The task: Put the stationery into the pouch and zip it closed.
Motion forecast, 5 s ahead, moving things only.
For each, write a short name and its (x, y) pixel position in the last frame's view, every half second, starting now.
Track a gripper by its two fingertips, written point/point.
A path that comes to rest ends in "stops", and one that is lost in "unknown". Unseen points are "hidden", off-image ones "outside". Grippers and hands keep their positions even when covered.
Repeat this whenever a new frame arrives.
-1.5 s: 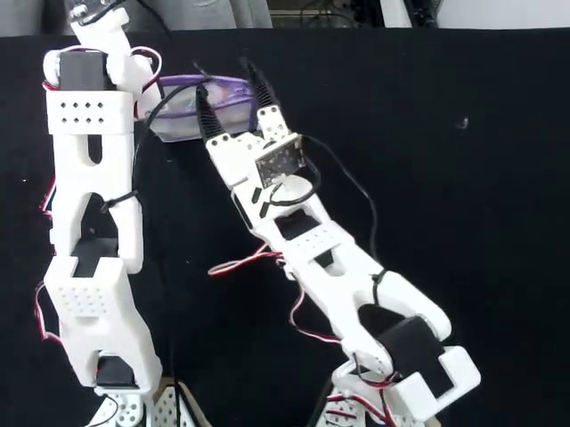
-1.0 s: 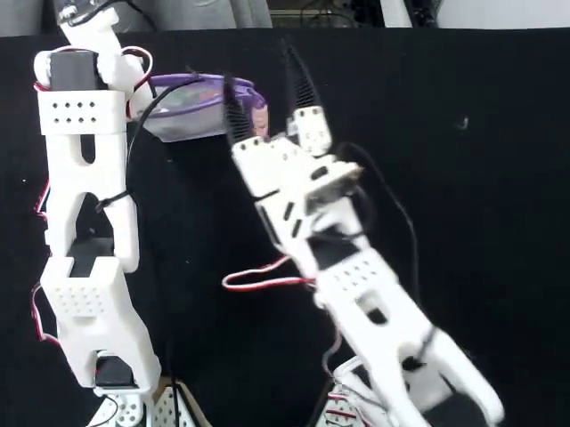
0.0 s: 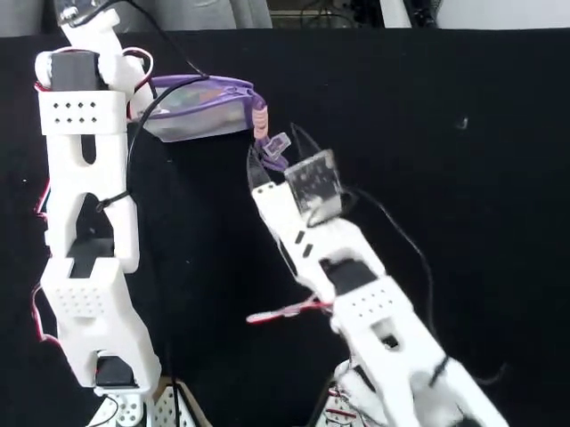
purple mesh zipper pouch: (195, 109) (195, 109) (194, 109) (195, 108) (201, 107) (208, 133) (221, 123) (244, 129) (235, 143) (204, 163) (222, 163)
left gripper: (138, 101)/(144, 94) (138, 102)/(144, 95) (137, 103)/(144, 96) (135, 101)/(145, 91) (124, 85)/(152, 61) (110, 58)/(159, 32) (108, 61)/(158, 36) (112, 63)/(161, 44) (92, 62)/(138, 45) (56, 59)/(96, 42) (31, 78)/(62, 59)
right gripper: (250, 145)/(291, 124) (251, 133)/(281, 117) (251, 121)/(271, 111) (253, 112)/(264, 105) (260, 109)/(271, 102) (267, 101)/(278, 93) (284, 72)/(297, 64) (277, 54)/(292, 45) (249, 62)/(264, 53) (207, 89)/(221, 80) (239, 98)/(254, 90)

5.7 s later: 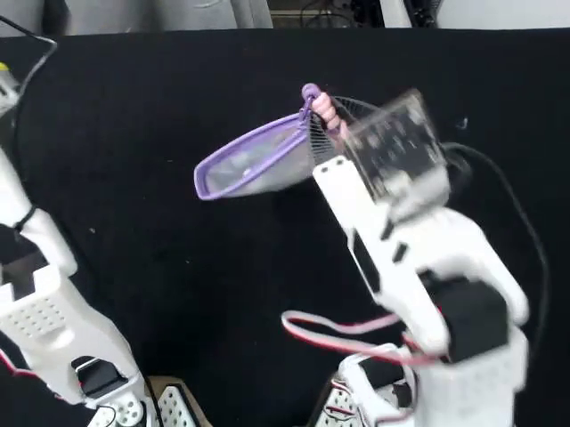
purple mesh zipper pouch: (265, 157) (293, 279) (293, 306) (293, 306) (293, 306) (293, 306) (279, 296) (257, 278) (234, 226) (242, 223) (243, 178)
left gripper: (0, 111)/(18, 89) (12, 119)/(43, 94) (17, 124)/(52, 100) (12, 151)/(47, 130) (11, 183)/(45, 166) (14, 193)/(48, 178) (18, 195)/(52, 179) (24, 199)/(59, 181) (41, 204)/(78, 188) (58, 191)/(100, 175) (71, 147)/(120, 131)
right gripper: (311, 106)/(329, 97) (318, 107)/(331, 101) (315, 160)/(327, 153) (273, 243)/(286, 226) (232, 294)/(247, 264) (222, 306)/(234, 284) (210, 275)/(220, 261) (192, 222)/(202, 210) (167, 144)/(177, 134) (175, 110)/(185, 100) (207, 58)/(219, 49)

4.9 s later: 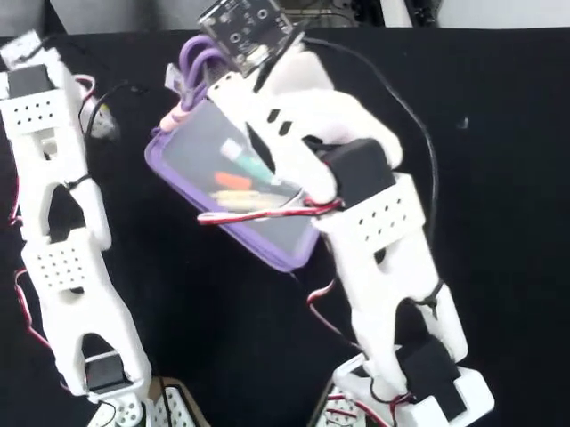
purple mesh zipper pouch: (242, 181) (244, 168) (248, 166) (248, 166) (249, 166) (248, 166) (242, 170) (228, 177) (225, 185) (224, 186) (226, 180)
left gripper: (69, 150)/(117, 134) (78, 136)/(135, 118) (98, 137)/(162, 126) (125, 147)/(197, 140) (140, 144)/(213, 136) (159, 134)/(214, 131) (177, 135)/(196, 138) (175, 149)/(188, 151) (186, 166)/(199, 170) (190, 165)/(202, 168) (191, 165)/(206, 167)
right gripper: (205, 61)/(216, 52) (217, 42)/(229, 34) (231, 30)/(243, 22) (235, 28)/(247, 20) (236, 28)/(248, 20) (237, 26)/(249, 18) (247, 22)/(259, 15) (286, 6)/(297, 4) outside outside outside

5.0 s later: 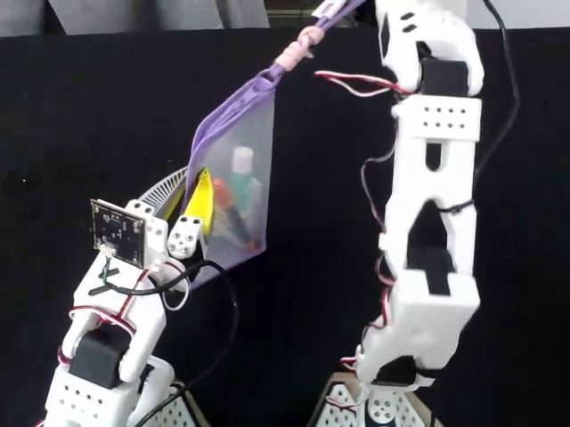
purple mesh zipper pouch: (226, 180) (285, 159) (344, 138) (384, 115) (377, 108) (353, 108) (294, 167) (252, 199) (237, 189) (222, 179) (219, 177)
left gripper: (191, 165)/(206, 167) (185, 164)/(197, 166) (180, 163)/(189, 164) (176, 162)/(183, 164) (175, 162)/(183, 164) (165, 161)/(172, 163) (114, 158)/(121, 158) (80, 162)/(87, 161) (71, 175)/(78, 174) (63, 188)/(69, 187) (67, 211)/(74, 210)
right gripper: outside outside outside (507, 8)/(518, 5) (423, 5)/(435, 1) (296, 20)/(307, 14) (208, 78)/(219, 70) (166, 113)/(178, 101) (192, 112)/(210, 94) (218, 111)/(242, 88) (273, 115)/(295, 96)

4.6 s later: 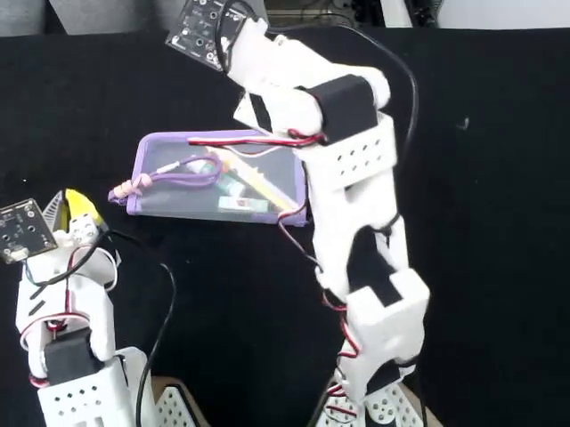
left gripper: (61, 190)/(68, 189) (69, 217)/(75, 215) (76, 243)/(83, 241) (84, 270)/(91, 267) (95, 271)/(102, 269) (110, 279)/(117, 276) (124, 287)/(131, 284) (130, 290)/(137, 287) stops
right gripper: (223, 111)/(248, 86) (285, 116)/(307, 98) (347, 121)/(366, 110) (410, 126)/(425, 122) (393, 169)/(405, 166) (381, 209)/(393, 206) (370, 249)/(381, 246) (364, 270)/(375, 267) stops

